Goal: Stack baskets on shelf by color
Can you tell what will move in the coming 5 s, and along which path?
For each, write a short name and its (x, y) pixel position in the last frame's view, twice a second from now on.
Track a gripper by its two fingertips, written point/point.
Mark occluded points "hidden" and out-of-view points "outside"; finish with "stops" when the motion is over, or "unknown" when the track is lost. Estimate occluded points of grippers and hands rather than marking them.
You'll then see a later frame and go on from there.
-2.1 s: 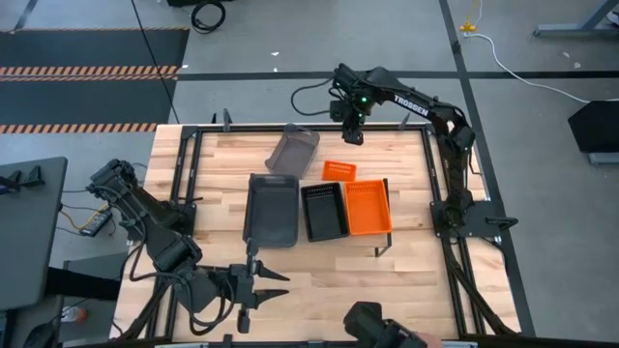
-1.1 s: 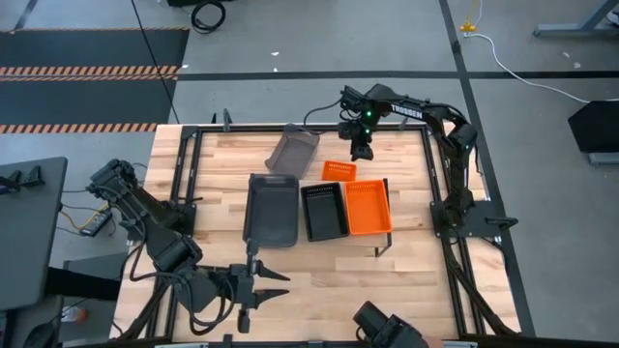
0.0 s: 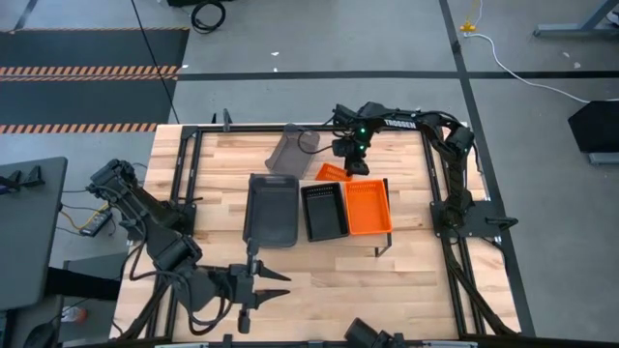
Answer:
orange plastic basket: (334, 178) (338, 178) (339, 177) (342, 170) (345, 132) (368, 129) (373, 170) (372, 201) (370, 205) (368, 208) (368, 209)
robot's left gripper: (291, 279)/(290, 290) (303, 231)/(306, 241) (302, 223)/(306, 232) (302, 223)/(306, 232) (303, 216)/(307, 225) (302, 216)/(306, 225) (301, 215)/(304, 224) (293, 197)/(298, 206) (296, 201)/(300, 210) (296, 201)/(300, 210) (294, 197)/(298, 205)
robot's right gripper: (346, 176)/(345, 170) (347, 172)/(346, 166) (347, 169)/(346, 165) (351, 161)/(351, 160) (355, 121)/(355, 120) (385, 98)/(385, 97) (382, 152)/(382, 151) (383, 180)/(383, 179) (372, 185)/(370, 178) (359, 158)/(362, 144) (325, 158)/(325, 144)

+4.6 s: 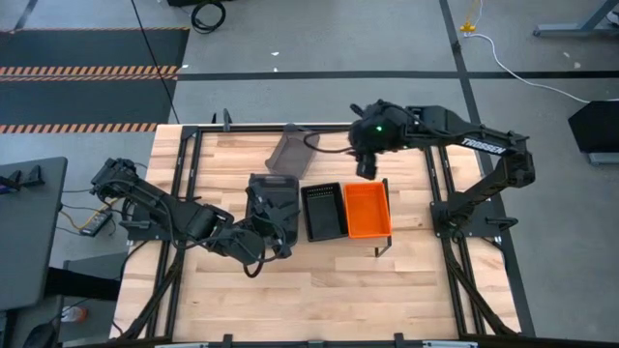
robot's left gripper: (296, 201)/(300, 210) (292, 186)/(298, 194) (291, 121)/(296, 129) (263, 86)/(267, 93) (271, 95)/(273, 101) (275, 111)/(279, 113) (281, 128)/(285, 130) (280, 133)/(284, 135) (276, 135)/(281, 137) (277, 141)/(282, 144) (274, 141)/(279, 144)
robot's right gripper: (348, 154)/(351, 140) (327, 154)/(328, 140) (315, 150)/(317, 138) (319, 138)/(321, 125) (312, 119)/(316, 105) (314, 117)/(318, 104) (314, 127)/(318, 114) (314, 130)/(317, 117) stops

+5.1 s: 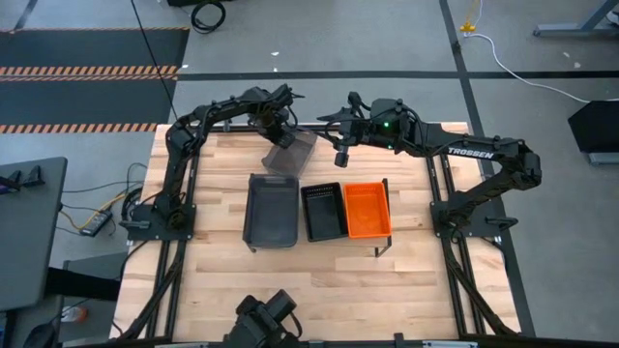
translucent gray bin: (290, 154) (291, 146) (291, 139) (292, 131) (290, 117) (287, 102) (277, 132) (283, 161) (288, 182) (292, 200) (295, 194)
robot's left gripper: (274, 141)/(279, 144) (276, 143)/(276, 144) (278, 140)/(279, 140) (283, 119)/(283, 119) (281, 98)/(282, 99) (276, 90)/(276, 90) (264, 117)/(265, 117) (268, 152)/(268, 152) (271, 173)/(272, 173) (274, 191)/(275, 191) (277, 183)/(278, 184)
robot's right gripper: (314, 132)/(316, 119) (314, 132)/(316, 119) (314, 132)/(316, 119) (314, 133)/(317, 121) (315, 135)/(317, 122) (315, 135)/(317, 123) (315, 139)/(317, 126) (316, 154)/(318, 142) (317, 166)/(317, 153) (318, 168)/(318, 155) (351, 183)/(349, 167)

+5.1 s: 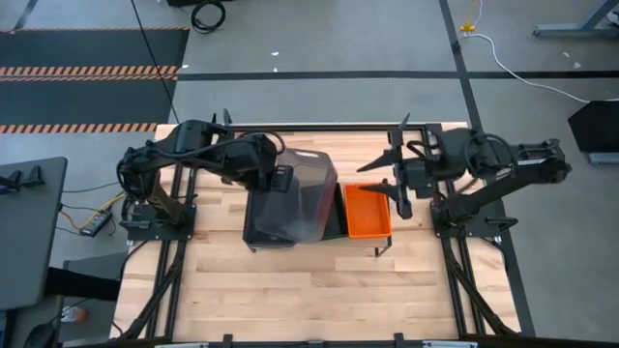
translucent gray bin: (295, 195) (277, 216) (264, 194) (262, 201) (263, 202) (267, 207) stops
robot's left gripper: (278, 186)/(278, 186) (258, 207)/(259, 207) (245, 186)/(246, 186) (241, 197)/(241, 197) (239, 198)/(243, 199) (241, 190)/(246, 192) (245, 195)/(253, 198) (245, 184)/(251, 189) (250, 155)/(254, 162) (251, 154)/(255, 163) (246, 162)/(249, 172)
robot's right gripper: (357, 188)/(355, 172) (340, 219)/(335, 204) (337, 222)/(332, 207) (337, 222)/(333, 208) (338, 222)/(333, 208) (338, 222)/(333, 208) (338, 222)/(333, 208) (333, 212)/(330, 198) (329, 230)/(325, 217) (313, 233)/(311, 224) (316, 226)/(316, 226)

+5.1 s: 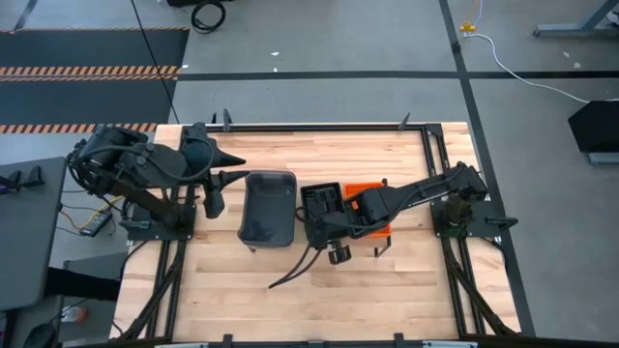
robot's left gripper: (246, 162)/(249, 172) (246, 162)/(249, 172) (245, 163)/(248, 173) (245, 163)/(248, 173) (242, 160)/(245, 170) (237, 160)/(241, 169) (235, 161)/(239, 170) (234, 165)/(237, 175) stops
robot's right gripper: (316, 228)/(316, 227) (311, 227)/(311, 227) (303, 233)/(303, 233) (300, 233)/(300, 233) (304, 226)/(303, 225) (336, 209)/(336, 209) (339, 205)/(339, 205) (369, 203)/(369, 203) (370, 219)/(370, 219) (363, 234)/(363, 234) (360, 236)/(360, 236)

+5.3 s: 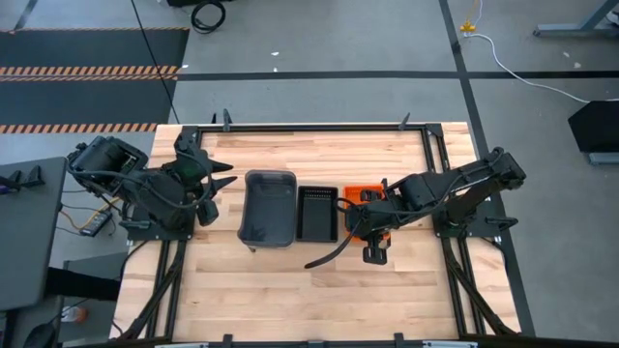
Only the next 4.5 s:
robot's left gripper: (233, 168)/(237, 178) (233, 168)/(237, 178) (233, 168)/(237, 178) (233, 168)/(237, 178) (233, 168)/(237, 178) (233, 168)/(237, 178) (233, 168)/(237, 178) (233, 168)/(237, 178) (230, 154)/(235, 164) (240, 179)/(244, 189)
robot's right gripper: (356, 237)/(356, 237) (358, 232)/(358, 232) (357, 238)/(357, 238) (347, 233)/(347, 233) (354, 227)/(354, 227) (363, 225)/(363, 224) (370, 220)/(370, 220) (371, 219)/(371, 219) (371, 220)/(371, 220) (343, 208)/(343, 208)

